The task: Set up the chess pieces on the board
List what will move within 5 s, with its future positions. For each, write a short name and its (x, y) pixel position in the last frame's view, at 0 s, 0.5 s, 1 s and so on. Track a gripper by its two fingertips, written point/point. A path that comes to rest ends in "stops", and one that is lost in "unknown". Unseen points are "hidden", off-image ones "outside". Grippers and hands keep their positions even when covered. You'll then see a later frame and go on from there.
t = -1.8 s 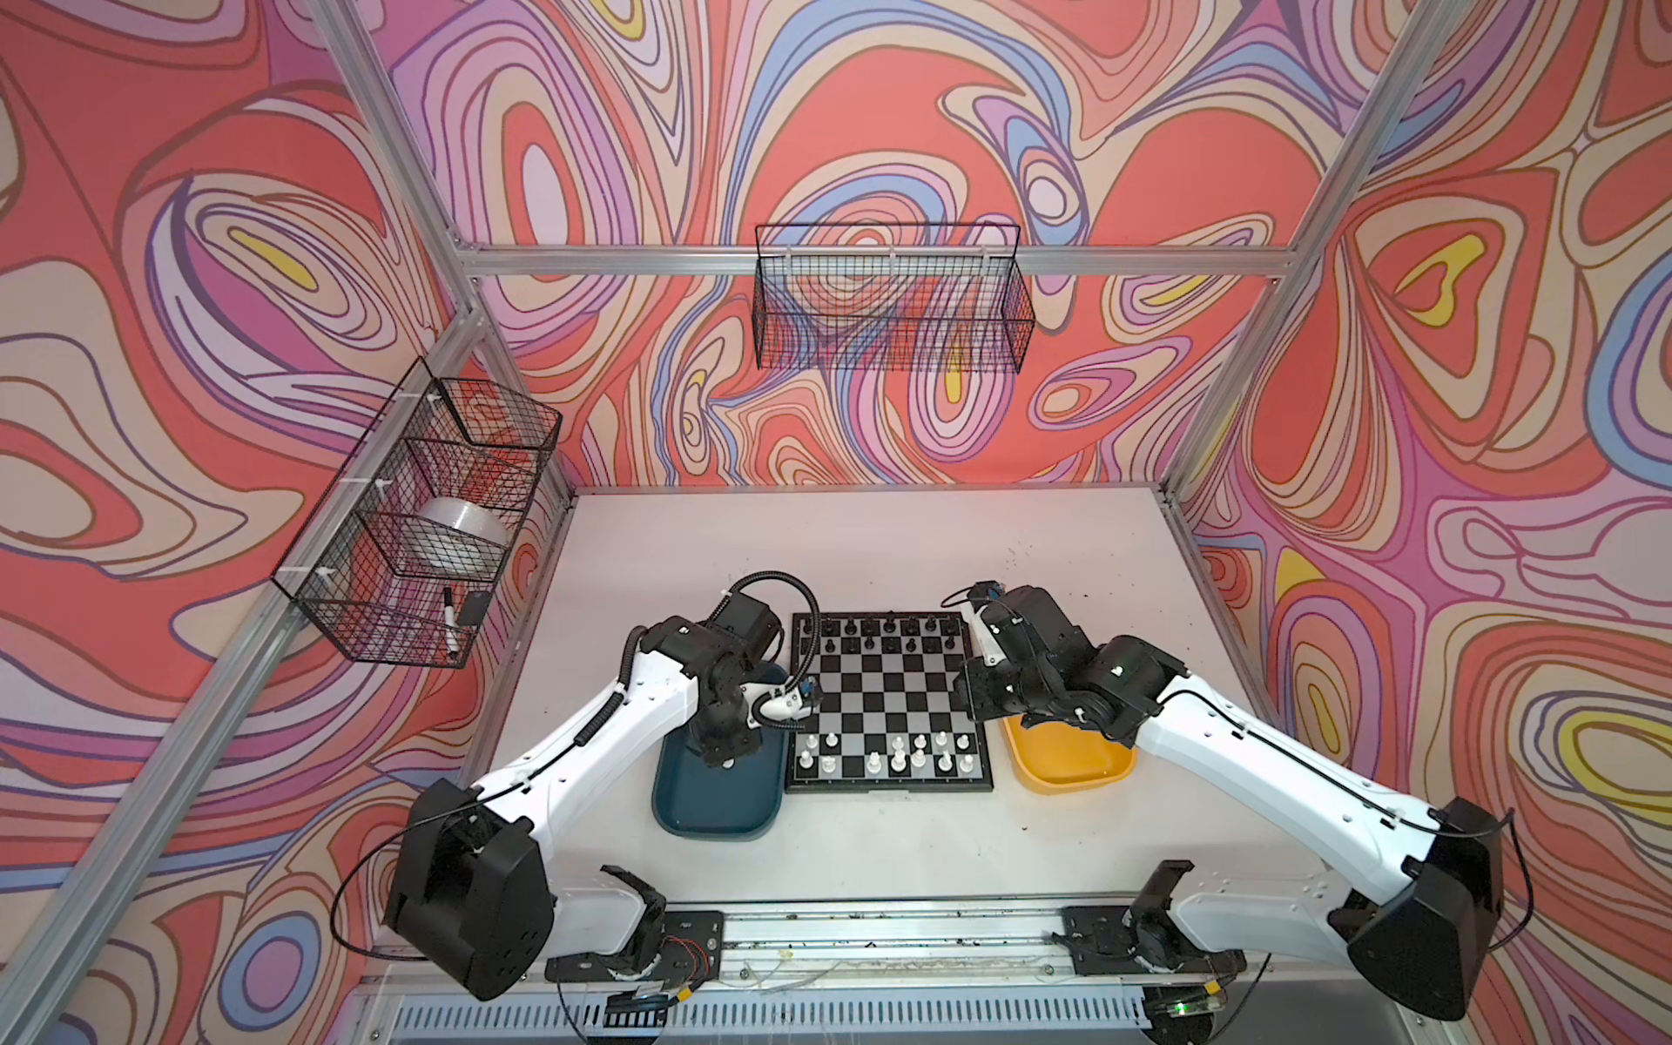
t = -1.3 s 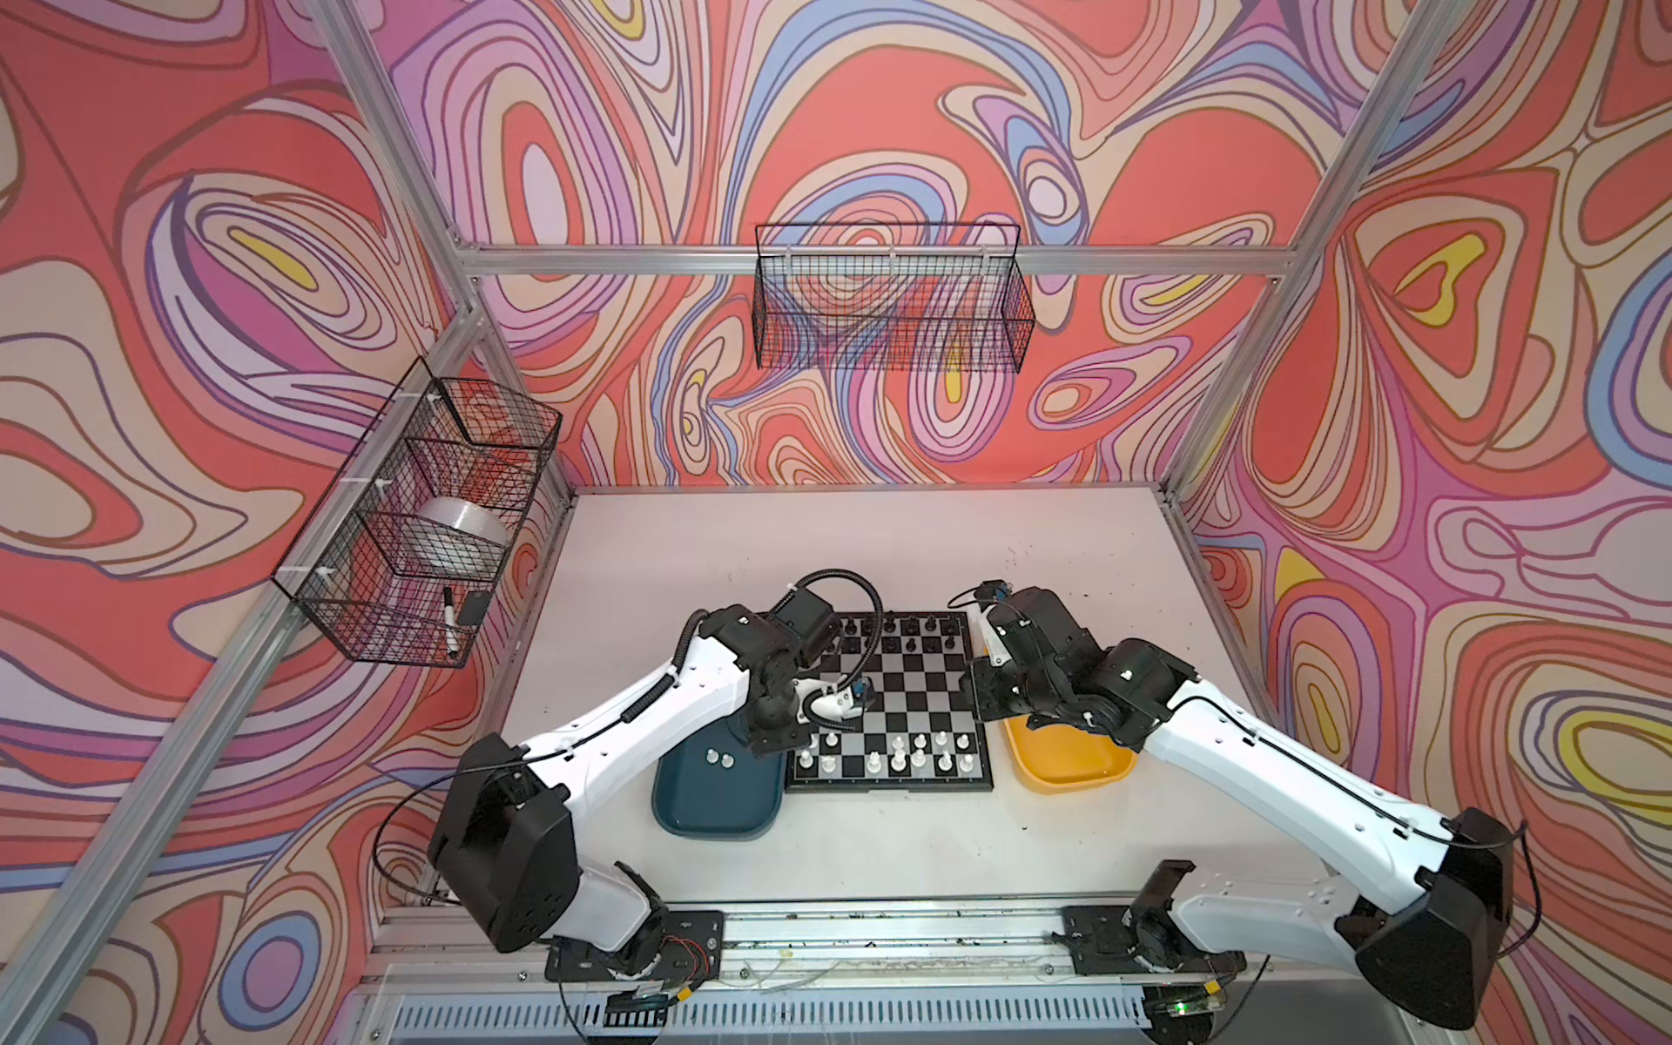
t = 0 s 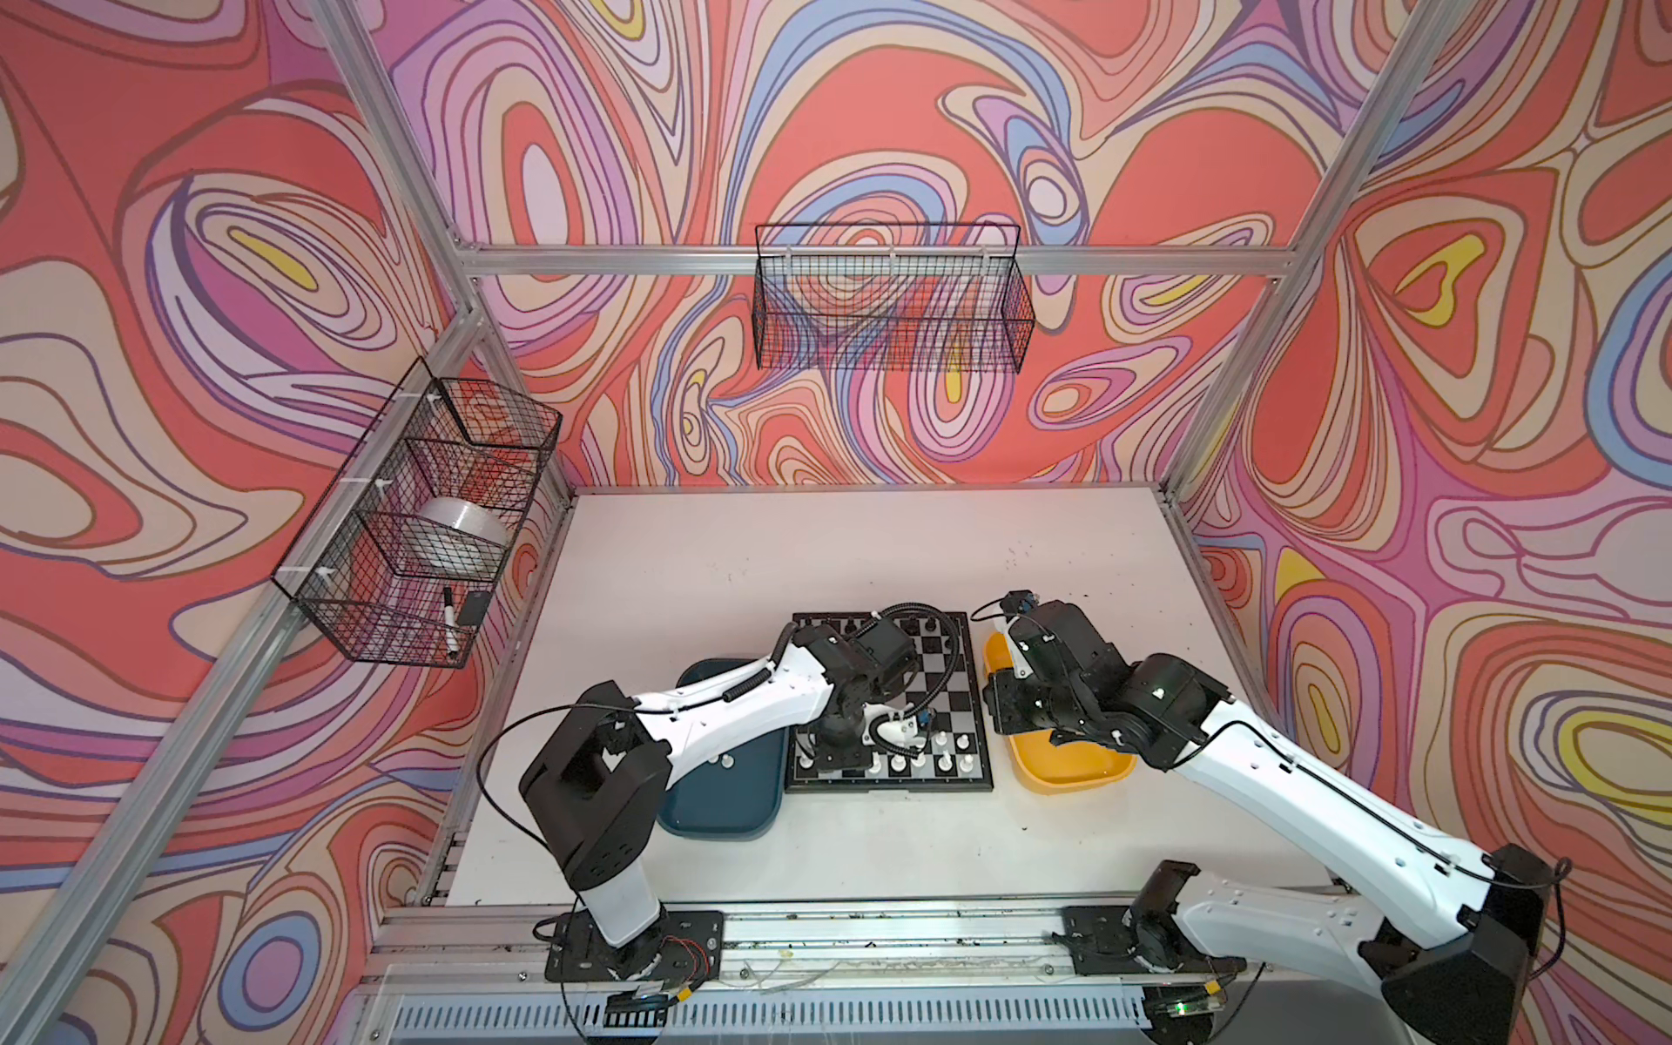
robot's left gripper: (848, 752)/(849, 758) (854, 757)/(854, 763) (853, 759)/(854, 766) (852, 754)/(853, 772) (851, 751)/(853, 777) (849, 744)/(850, 776) (843, 741)/(844, 775) (838, 735)/(839, 772) (816, 720)/(820, 757) (775, 701)/(785, 736) (721, 719)/(734, 749)

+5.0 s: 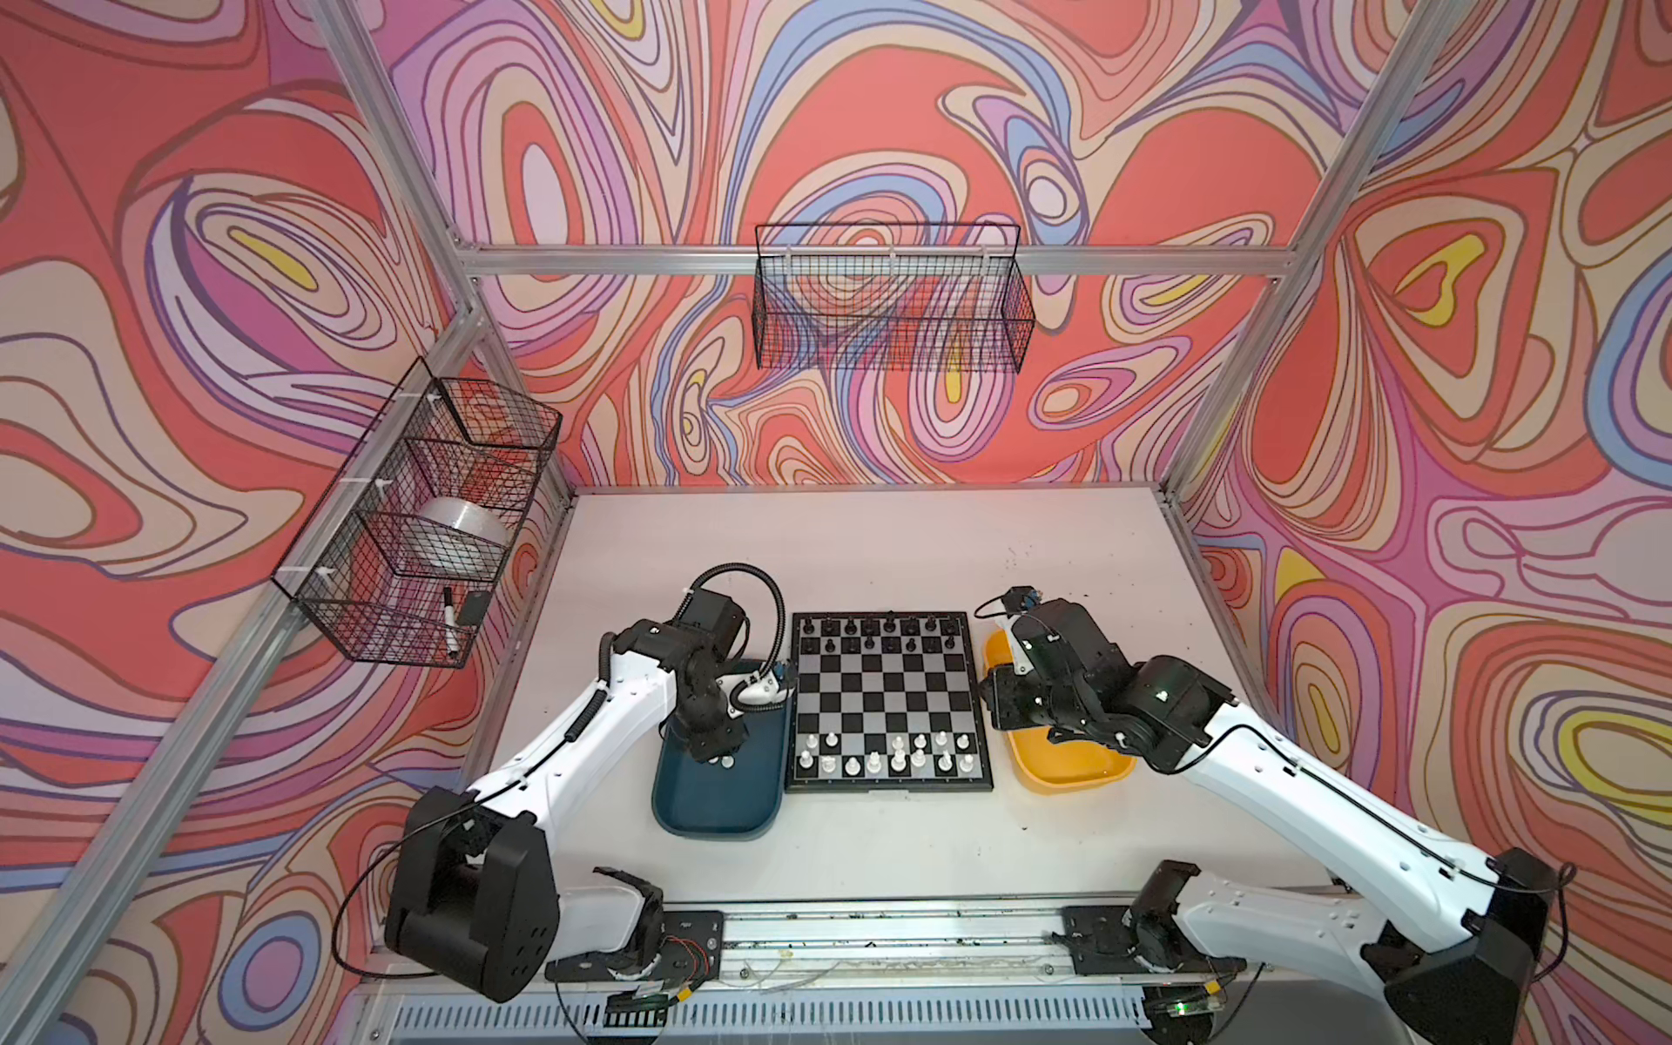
robot's left gripper: (720, 722)/(733, 751) (719, 739)/(728, 763) (719, 748)/(726, 770) stops

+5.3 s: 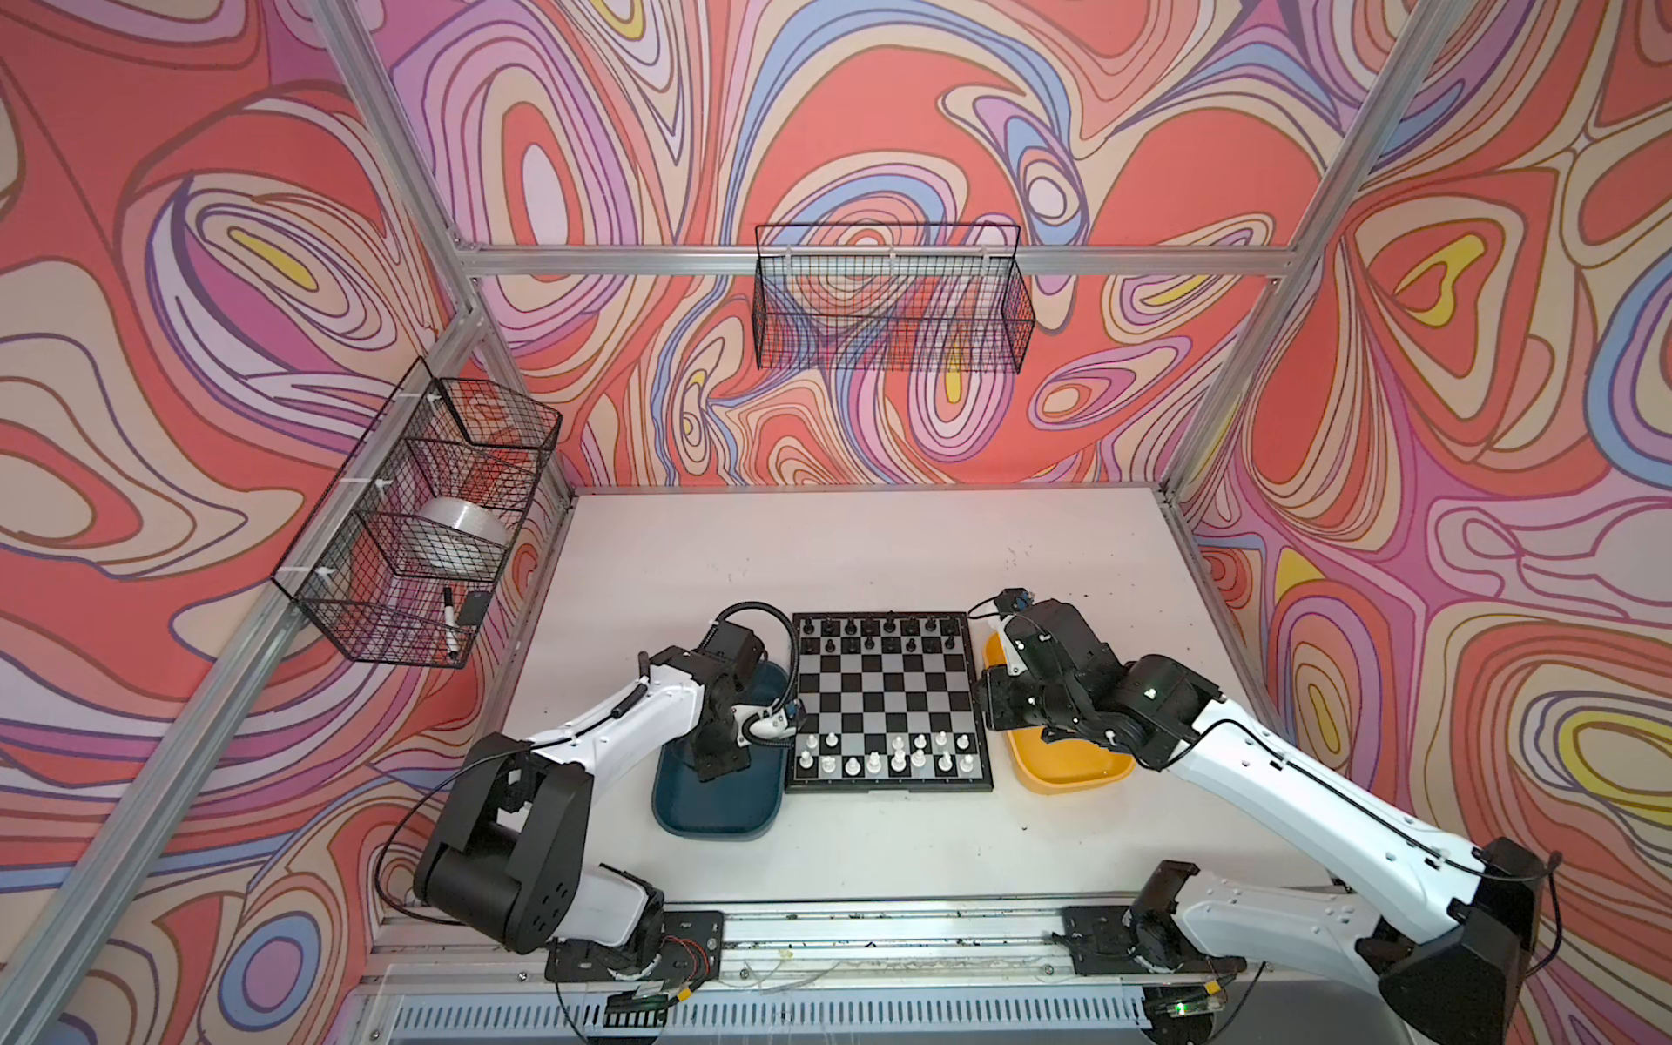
robot's left gripper: (726, 754)/(729, 766) (726, 758)/(728, 766) (726, 760)/(727, 765) (735, 741)/(736, 746) (767, 711)/(768, 716) (815, 720)/(816, 726) (842, 721)/(843, 726) (851, 726)/(851, 731) (854, 730)/(854, 735) stops
robot's right gripper: (975, 691)/(982, 690) (975, 691)/(982, 690) (975, 691)/(982, 690) (975, 693)/(982, 692) (974, 694)/(982, 693) (979, 694)/(986, 693) (999, 700)/(1006, 699) stops

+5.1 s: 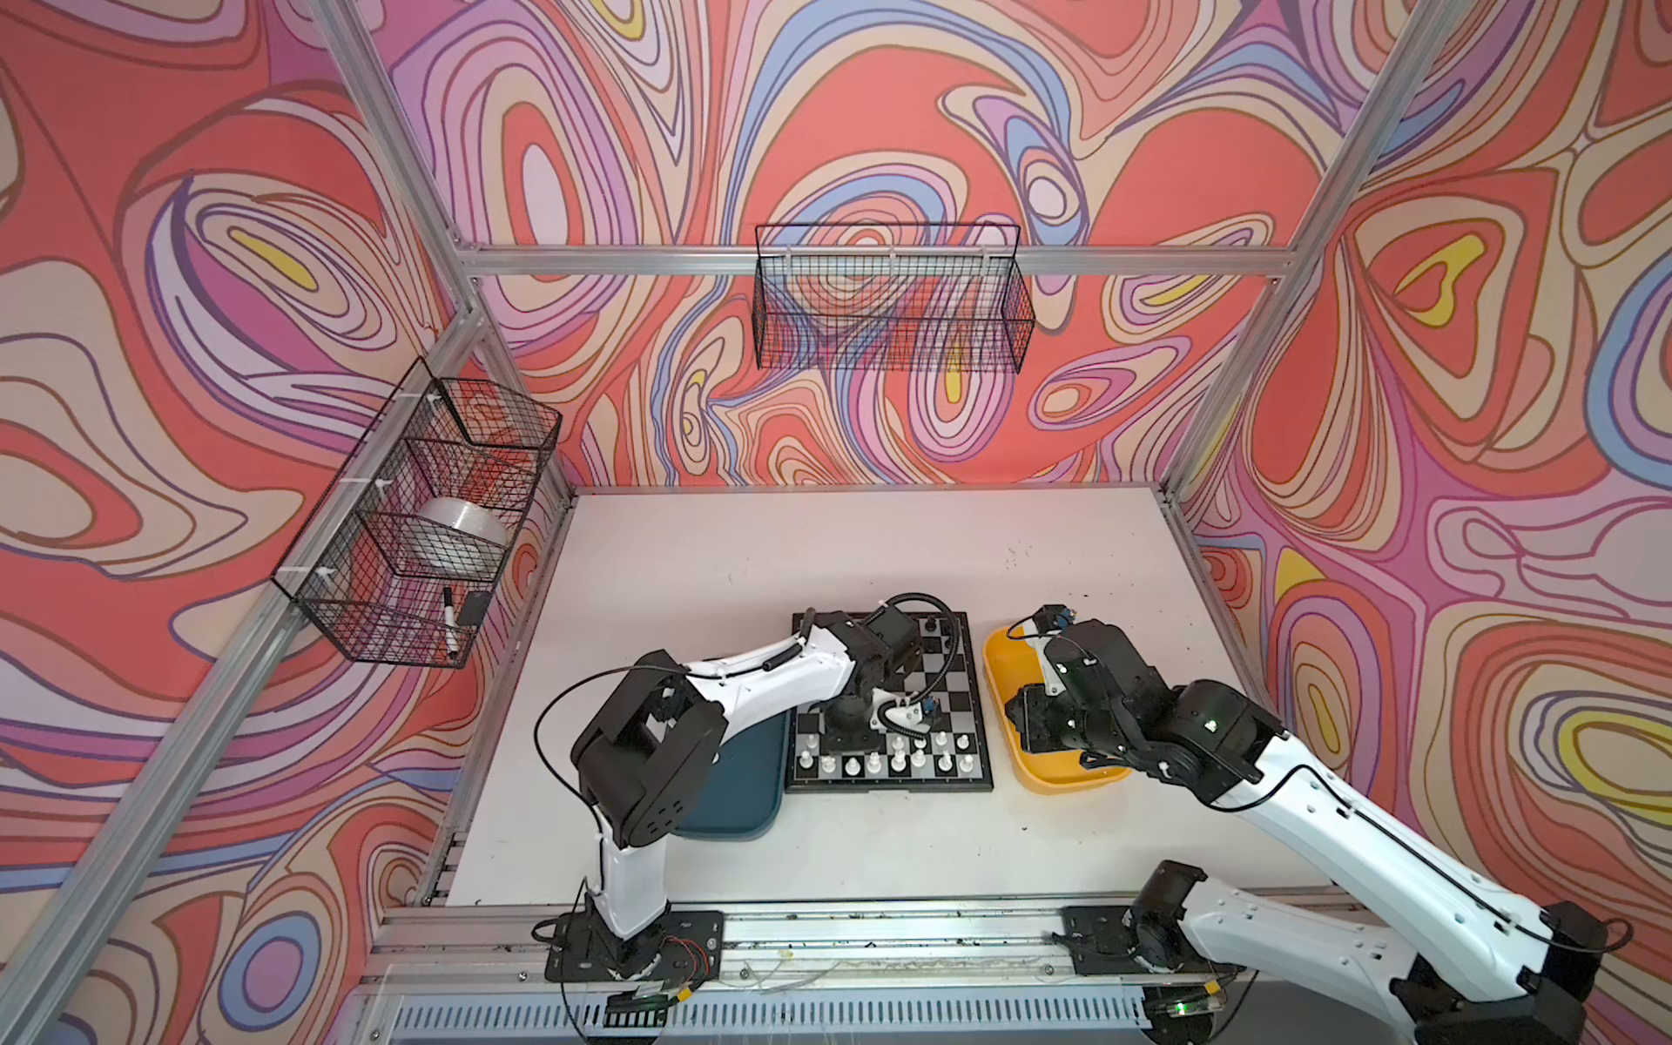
robot's left gripper: (854, 739)/(854, 746) (853, 733)/(854, 754) (853, 731)/(854, 752) (855, 727)/(856, 749) (856, 724)/(858, 745) (861, 715)/(863, 737) (827, 672)/(832, 694) (717, 720)/(729, 745) (701, 750)/(711, 771) stops
robot's right gripper: (1007, 709)/(1015, 709) (1006, 709)/(1014, 709) (1006, 709)/(1014, 709) (1006, 709)/(1014, 708) (1006, 705)/(1014, 704) (998, 694)/(1006, 693) (973, 695)/(980, 694) (924, 698)/(930, 697) (912, 701)/(918, 700) stops

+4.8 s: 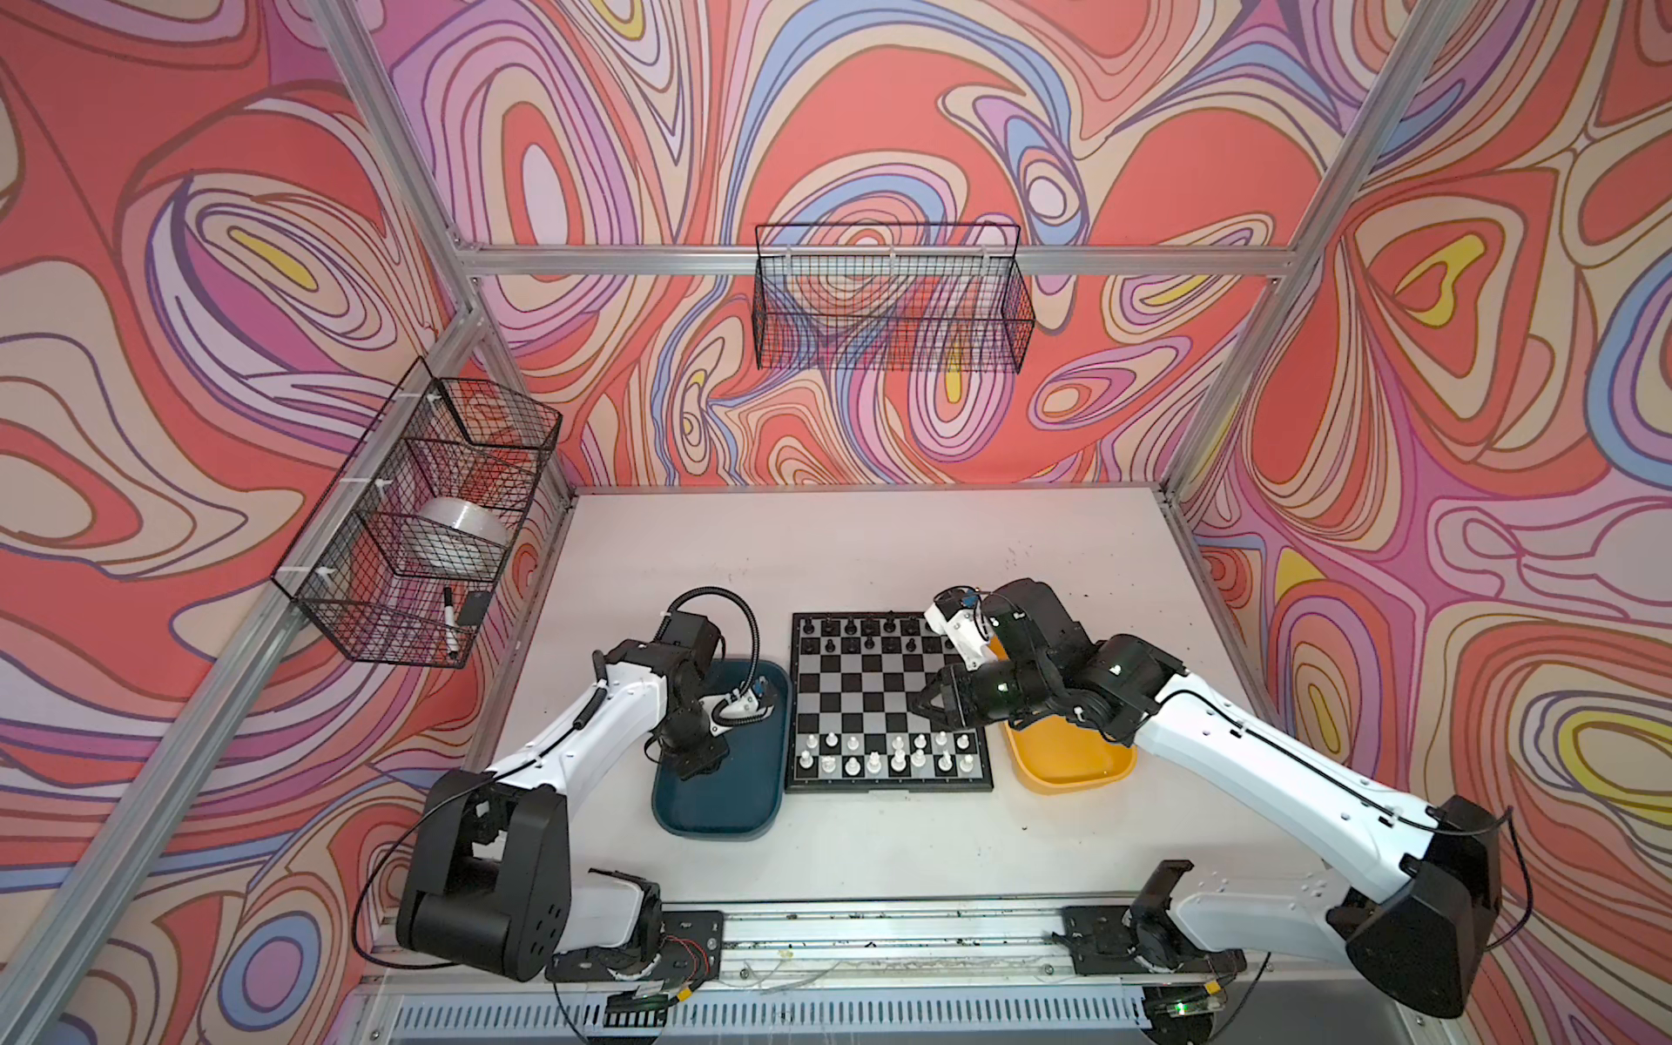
robot's left gripper: (704, 750)/(714, 770) (708, 748)/(717, 765) (711, 750)/(718, 762) (712, 751)/(716, 760) (710, 750)/(715, 759) (710, 750)/(714, 759) (708, 746)/(713, 756) (708, 750)/(711, 757) (707, 751)/(709, 755) (716, 739)/(718, 743) (751, 714)/(753, 719)

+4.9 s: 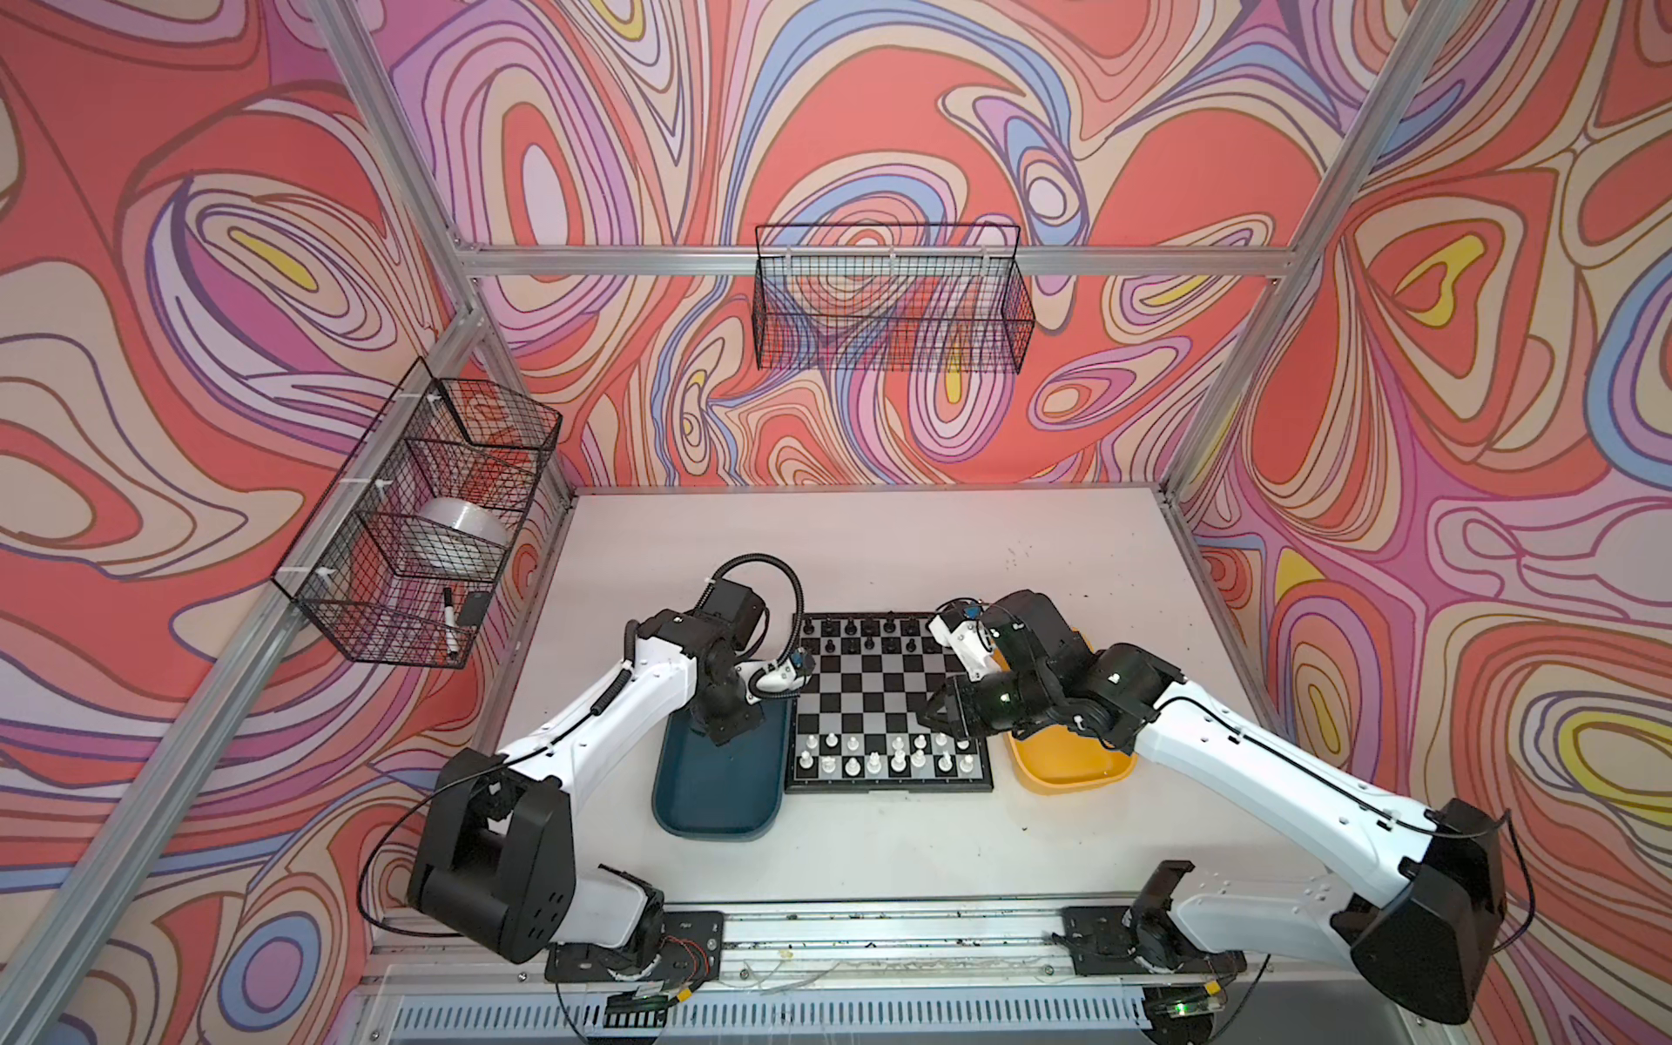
robot's left gripper: (743, 717)/(745, 722) (777, 708)/(779, 713) (829, 707)/(830, 713) (863, 720)/(864, 726) (870, 731)/(871, 736) (877, 736)/(878, 740) stops
robot's right gripper: (918, 718)/(924, 717) (925, 722)/(931, 721) (947, 729)/(953, 728) (973, 732)/(980, 731) stops

